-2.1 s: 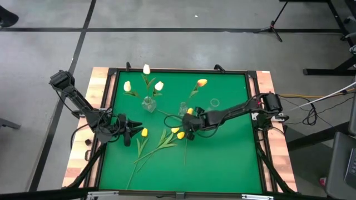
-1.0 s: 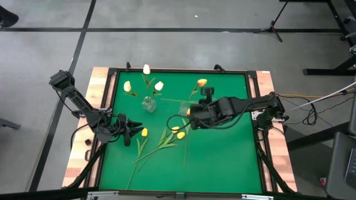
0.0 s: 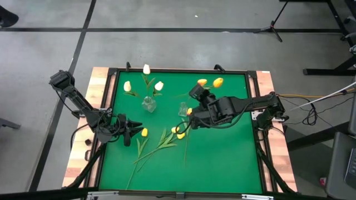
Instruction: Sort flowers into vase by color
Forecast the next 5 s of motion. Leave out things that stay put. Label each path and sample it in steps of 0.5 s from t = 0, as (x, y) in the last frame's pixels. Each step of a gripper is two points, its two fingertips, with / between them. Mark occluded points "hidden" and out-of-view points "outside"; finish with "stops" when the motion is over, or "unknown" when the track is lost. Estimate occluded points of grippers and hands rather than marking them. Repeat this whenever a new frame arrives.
robot's right gripper: (200, 90)/(200, 89) (200, 94)/(199, 94) (200, 94)/(199, 94) (200, 95)/(200, 95) (202, 87)/(201, 87) (202, 90)/(201, 90) (206, 89)/(206, 89) (207, 91)/(206, 91) (206, 93)/(206, 93) (201, 91)/(201, 91) (203, 91)/(202, 91)

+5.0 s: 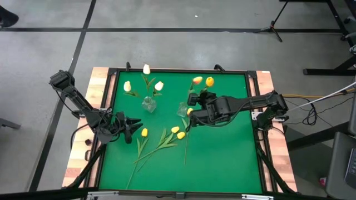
orange tulip: (197, 94) (192, 96) stops
robot's left gripper: (141, 121)/(143, 125) (141, 121)/(142, 124) (141, 120)/(142, 124) (141, 120)/(142, 124) (141, 120)/(142, 123) (141, 119)/(142, 123) (141, 119)/(142, 123) (142, 125)/(143, 128) (143, 131)/(143, 135) (141, 132)/(139, 138) (137, 138)/(134, 143)
robot's right gripper: (203, 91)/(202, 91) (196, 92)/(195, 92) (190, 94)/(189, 94) (189, 97)/(187, 96) (191, 100)/(184, 96) (188, 107)/(181, 99) (190, 138)/(187, 127) (198, 158)/(195, 147) (196, 160)/(193, 150) (201, 155)/(195, 144) (225, 143)/(223, 131)

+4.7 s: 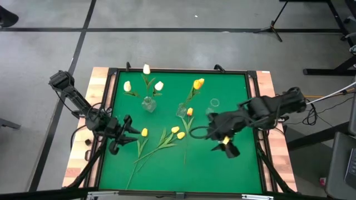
orange tulip: (187, 132) (187, 132) (187, 132) (187, 132) (187, 132) (187, 132) (188, 132) (188, 133) (191, 134) (197, 136) (203, 138)
robot's left gripper: (140, 134)/(137, 140) (132, 137)/(127, 143) (124, 129)/(119, 134) (126, 131)/(120, 135) (128, 128)/(123, 133) (129, 126)/(125, 131) stops
robot's right gripper: (211, 151)/(206, 140) (233, 125)/(235, 111) (224, 120)/(229, 113) (195, 123)/(200, 119) (193, 126)/(200, 124) (185, 127)/(193, 125) (187, 130)/(194, 127) (188, 130)/(195, 127) (190, 130)/(194, 129) (192, 131)/(192, 131) (203, 136)/(203, 136)

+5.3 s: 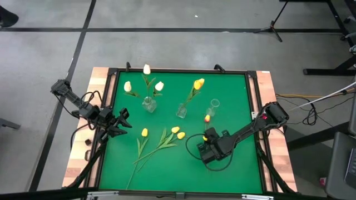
orange tulip: (206, 139) (204, 139) (205, 139) (205, 139) (205, 139) (205, 137) (202, 134) (198, 120) (193, 112) (191, 115) (198, 118)
robot's right gripper: (208, 139)/(209, 138) (204, 138)/(212, 135) (202, 136)/(209, 134) (201, 136)/(207, 134) (205, 135)/(206, 135) (203, 133)/(204, 133) (199, 131)/(199, 131) (193, 115)/(193, 115) (190, 105)/(190, 105) (177, 121)/(177, 121) (199, 115)/(199, 115)

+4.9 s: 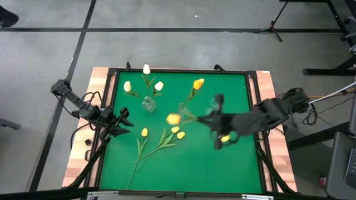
orange tulip: (193, 120) (213, 112) (208, 112) (192, 105) (184, 99) (181, 96) (180, 98) (178, 95) (179, 93) stops
robot's left gripper: (133, 126)/(129, 132) (133, 126)/(130, 131) (135, 122)/(132, 128) (136, 122)/(133, 127) (136, 122)/(133, 127) (136, 122)/(133, 127) (136, 122)/(134, 127) (136, 122)/(134, 127) (137, 122)/(135, 127) (134, 127)/(130, 131) (142, 131)/(142, 135)
robot's right gripper: (194, 119)/(194, 119) (213, 112)/(213, 112) (201, 106)/(201, 106) (188, 102)/(188, 102) (180, 95)/(180, 95) (178, 95)/(178, 94) (176, 95)/(178, 91) (175, 98)/(179, 93) (176, 107)/(180, 102) (177, 117)/(180, 110) (180, 120)/(183, 114)

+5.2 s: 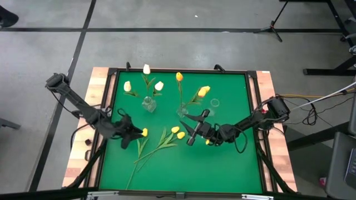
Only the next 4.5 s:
yellow tulip: (138, 155) (138, 155) (139, 155) (139, 156) (139, 155) (141, 154) (145, 152) (157, 142) (176, 144) (188, 145)
robot's left gripper: (143, 132)/(143, 136) (139, 141)/(141, 144) (138, 144)/(141, 147) (140, 141)/(143, 145) (142, 144)/(146, 147) (145, 146)/(146, 147) (153, 144)/(153, 144) (165, 131)/(165, 131) (184, 142)/(184, 143) (190, 149)/(190, 149)
robot's right gripper: (180, 121)/(184, 114) (183, 121)/(187, 116) (183, 121)/(187, 115) (183, 120)/(188, 115) (183, 121)/(187, 115) (184, 123)/(188, 117) (194, 131)/(199, 124) (203, 138)/(207, 131) (200, 141)/(204, 134) (191, 146)/(195, 136)

